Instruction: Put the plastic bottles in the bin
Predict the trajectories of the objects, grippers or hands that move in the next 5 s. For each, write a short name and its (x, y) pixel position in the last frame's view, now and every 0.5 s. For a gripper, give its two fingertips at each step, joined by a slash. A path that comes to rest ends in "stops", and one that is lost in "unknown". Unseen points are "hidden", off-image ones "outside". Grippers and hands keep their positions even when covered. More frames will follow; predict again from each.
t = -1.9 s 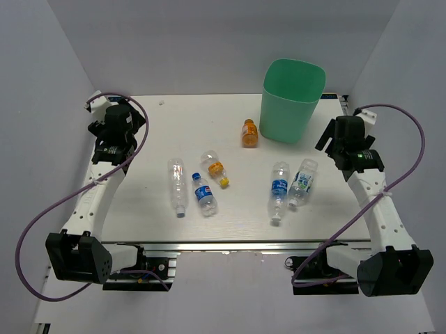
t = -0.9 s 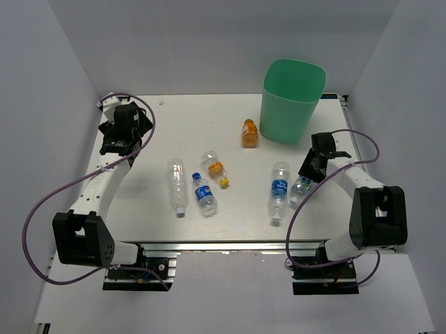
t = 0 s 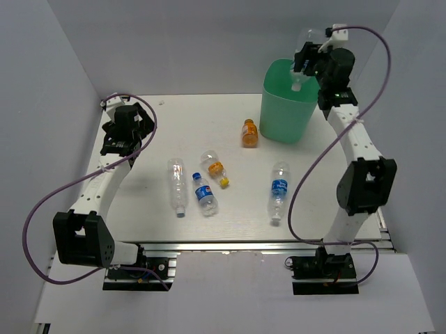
tall bottle with blue label: (279, 192) (279, 192) (279, 192) (272, 165) (275, 103) (286, 88) (293, 98) stops
clear unlabelled bottle: (178, 186) (178, 186) (178, 186) (178, 186) (178, 186) (178, 186) (178, 186) (177, 183) (169, 156) (190, 131) (194, 123)
robot's left gripper: (127, 134)/(147, 122) (127, 134)/(147, 121) (133, 137)/(152, 125) (133, 138)/(153, 126) (133, 137)/(153, 126) (144, 158)/(162, 146) (162, 170)/(182, 162) (167, 183)/(185, 177) (160, 151)/(171, 146) (187, 126)/(197, 122) (192, 117)/(201, 113)
robot's right gripper: (297, 53)/(316, 53) (294, 47)/(320, 43) (276, 166)/(295, 169) (274, 183)/(281, 185) (266, 95)/(278, 92) (286, 57)/(307, 55) (290, 71)/(315, 69) (275, 128)/(293, 126) (238, 159)/(248, 146) (203, 164)/(213, 153) (199, 160)/(202, 156)

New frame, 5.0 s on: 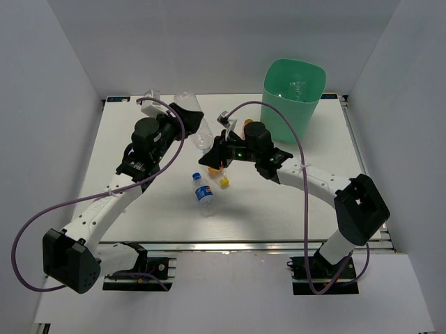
clear unlabelled bottle: (194, 122) (235, 89) (280, 76) (290, 79) hidden (281, 96) (281, 96) (281, 96) (281, 96) hidden hidden
small orange bottle: (249, 133) (249, 133) (249, 133) (249, 133) (249, 133) (249, 133) (247, 132) hidden (249, 95) hidden hidden
robot's left gripper: (190, 118)/(203, 113) (180, 118)/(198, 110) (171, 128)/(190, 117) (167, 132)/(187, 121) (170, 137)/(190, 126) (168, 149)/(188, 138) (168, 155)/(188, 145) (170, 158)/(189, 148) (170, 160)/(189, 149) (172, 162)/(192, 152) (177, 174)/(195, 165)
robot's right gripper: (199, 160)/(203, 156) (228, 129)/(233, 127) (284, 90)/(290, 92) (280, 92)/(295, 97) (262, 105)/(281, 99) (233, 130)/(253, 124) (236, 135)/(255, 130) (244, 137)/(257, 134) (240, 110)/(256, 106) (280, 86)/(304, 86) (242, 109)/(262, 100)

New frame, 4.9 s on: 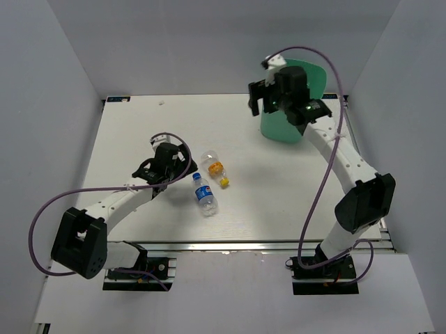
bottle with yellow cap and orange label: (215, 168) (217, 166) (223, 144) hidden (284, 93) stops
small bottle with blue cap and label: (204, 195) (204, 195) (204, 195) (204, 197) (204, 196) (208, 172) (212, 150) (213, 149) (222, 138) (275, 77) (281, 72)
robot's left gripper: (176, 174)/(195, 165) (181, 183)/(200, 176) (186, 186)/(204, 179) (189, 190)/(208, 184) (196, 186)/(208, 182) (200, 164)/(213, 161) (207, 135)/(218, 133) (206, 134)/(217, 133) (200, 133)/(217, 130) (176, 138)/(196, 130) (170, 144)/(190, 136)
robot's right gripper: (248, 105)/(268, 97) (204, 166)/(218, 156) (214, 152)/(225, 147) (286, 51)/(303, 51) (280, 71)/(304, 68) (261, 109)/(281, 102) (220, 155)/(228, 147) (210, 158)/(215, 151) (215, 148)/(219, 145) (275, 73)/(286, 72) (282, 76)/(303, 75)

